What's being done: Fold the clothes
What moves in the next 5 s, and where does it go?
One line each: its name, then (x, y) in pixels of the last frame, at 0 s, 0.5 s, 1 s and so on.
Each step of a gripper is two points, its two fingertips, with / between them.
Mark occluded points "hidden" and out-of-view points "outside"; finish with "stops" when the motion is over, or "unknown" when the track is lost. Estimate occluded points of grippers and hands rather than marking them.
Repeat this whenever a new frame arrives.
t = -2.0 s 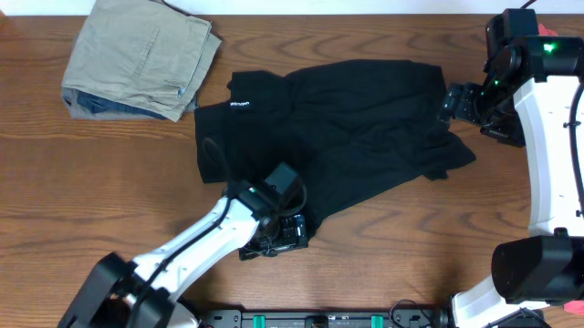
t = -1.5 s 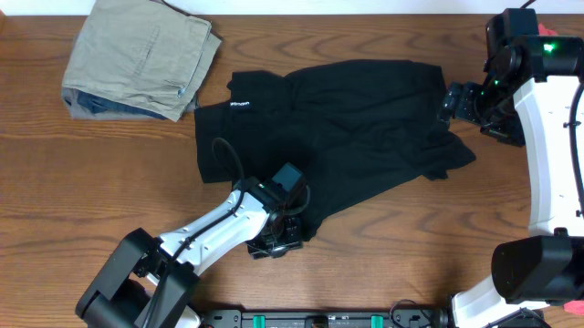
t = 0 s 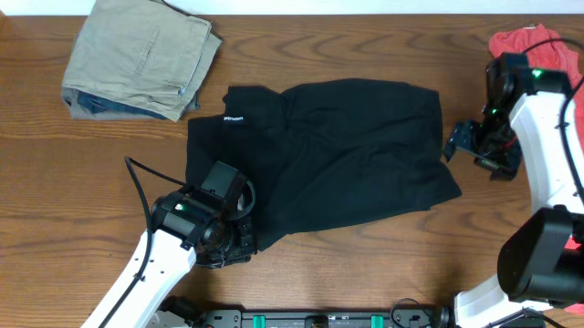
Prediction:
black shirt: (317, 158) (317, 158) (317, 158) (324, 160) (336, 164) (335, 196) (377, 207) (371, 97) (367, 94) (365, 122) (358, 142)
left gripper: (245, 241)/(234, 245) (245, 241)/(234, 245) (245, 241)/(234, 245) (243, 236)/(232, 240) (240, 228)/(229, 233) (209, 223)/(199, 230) (233, 161)/(223, 167) (239, 42)/(230, 46) (254, 60)/(245, 62) (267, 111)/(260, 113) (261, 151)/(252, 153)
right gripper: (448, 155)/(493, 175) (454, 168)/(480, 188) (449, 181)/(464, 194) (459, 182)/(468, 191) (479, 174)/(486, 182) (519, 171)/(522, 180) (539, 135)/(544, 144) (571, 53)/(575, 61) (556, 76)/(560, 83) (531, 125)/(536, 132) (518, 161)/(523, 169)

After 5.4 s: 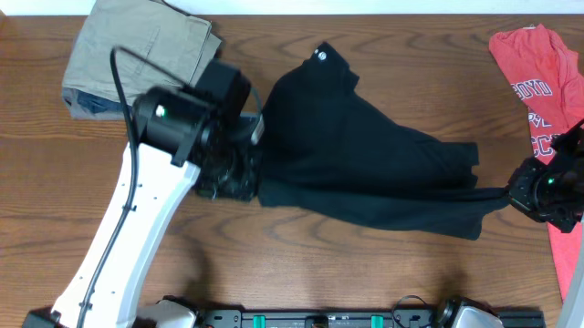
black shirt: (352, 159) (342, 172) (344, 171) (345, 172) (346, 174) (351, 174) stops
left gripper: (255, 182)/(246, 185) (239, 232)/(228, 234) (243, 224)/(232, 226) (245, 222)/(234, 225) (245, 223)/(234, 226) (252, 205)/(241, 207) (259, 189)/(248, 191) (263, 181)/(251, 181) (271, 176)/(247, 175) (287, 188)/(241, 185) (297, 210)/(249, 208)
right gripper: (508, 190)/(512, 198) (502, 202)/(506, 210) (499, 219)/(503, 227) (496, 226)/(499, 234) (492, 229)/(495, 237) (483, 224)/(486, 232) (474, 221)/(478, 229) (473, 211)/(478, 221) (471, 207)/(477, 219) (467, 211)/(475, 223) (466, 212)/(475, 223)

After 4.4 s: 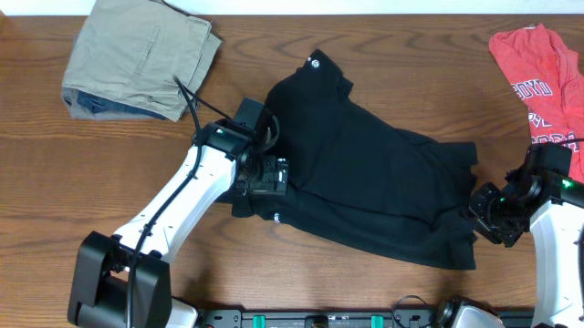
left gripper: (284, 182)/(239, 179) (297, 210)/(246, 208) (296, 211)/(259, 210) (287, 210)/(263, 208) (282, 204)/(268, 203) (283, 196)/(272, 195) (285, 189)/(274, 188) (289, 179)/(278, 179) (299, 171)/(278, 170) (290, 189)/(249, 189) (274, 195)/(238, 198)

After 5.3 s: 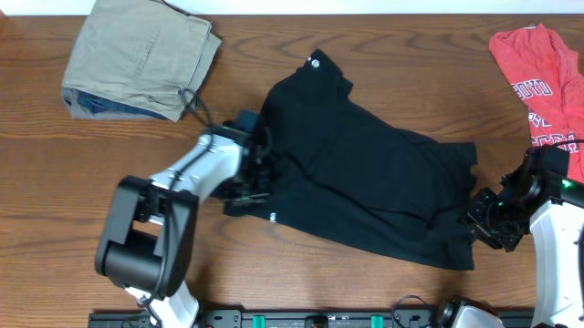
black shirt: (350, 175) (324, 180) (305, 185) stops
left gripper: (266, 195)/(235, 200) (235, 191)/(213, 199) (223, 190)/(204, 198) (224, 190)/(204, 198) (224, 190)/(204, 198) (224, 190)/(204, 198) (224, 190)/(204, 198) (224, 190)/(204, 198) (224, 188)/(200, 197) (239, 161)/(197, 170) (272, 116)/(224, 119)
right gripper: (464, 217)/(476, 231) (447, 217)/(466, 235) (429, 212)/(451, 239) (414, 229)/(433, 251) (415, 232)/(429, 249) (413, 234)/(425, 247) (420, 231)/(430, 242) (428, 227)/(437, 236) (438, 220)/(448, 231) (446, 206)/(471, 228) (441, 200)/(476, 227)

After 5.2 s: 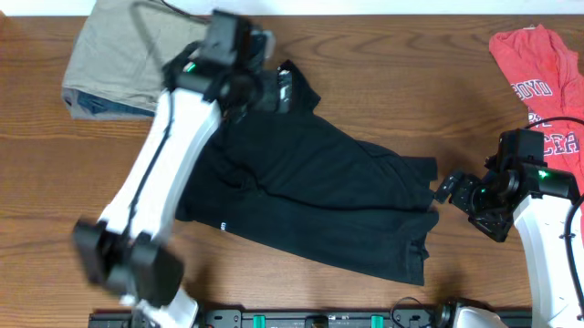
left gripper: (287, 95)/(237, 95) (305, 103)/(262, 98) (323, 112)/(287, 101) (322, 113)/(295, 104) (316, 112)/(300, 106) (312, 112)/(301, 109) stops
right gripper: (438, 198)/(478, 227) (438, 199)/(478, 228) (437, 200)/(478, 229) (439, 193)/(479, 221) (440, 185)/(480, 211) (440, 174)/(478, 198) (433, 173)/(468, 195) (420, 169)/(450, 189) (409, 167)/(434, 184) (403, 170)/(420, 181) (406, 168)/(416, 175)

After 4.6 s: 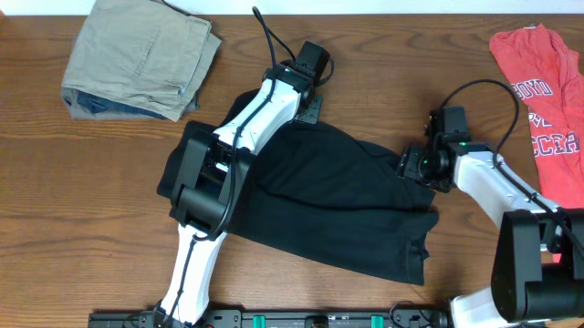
black shirt: (301, 189) (301, 189) (301, 189) (301, 189) (301, 188) (303, 191) (311, 197) (306, 208) (303, 209) stops
left gripper: (311, 116)/(300, 112) (311, 116)/(300, 112) (311, 116)/(300, 112) (310, 112)/(299, 109) (309, 107)/(298, 104) (305, 114)/(294, 111) (282, 128)/(271, 126) (271, 155)/(260, 153) (264, 170)/(251, 168) (257, 186)/(243, 182) (263, 186)/(235, 179)
right gripper: (401, 171)/(416, 180) (407, 168)/(416, 174) (400, 163)/(410, 169) (404, 158)/(414, 163) (408, 154)/(418, 159) (418, 160)/(428, 165) (443, 167)/(453, 172) (443, 193)/(454, 198) (428, 204)/(440, 207) (412, 214)/(425, 216) (392, 217)/(436, 223)

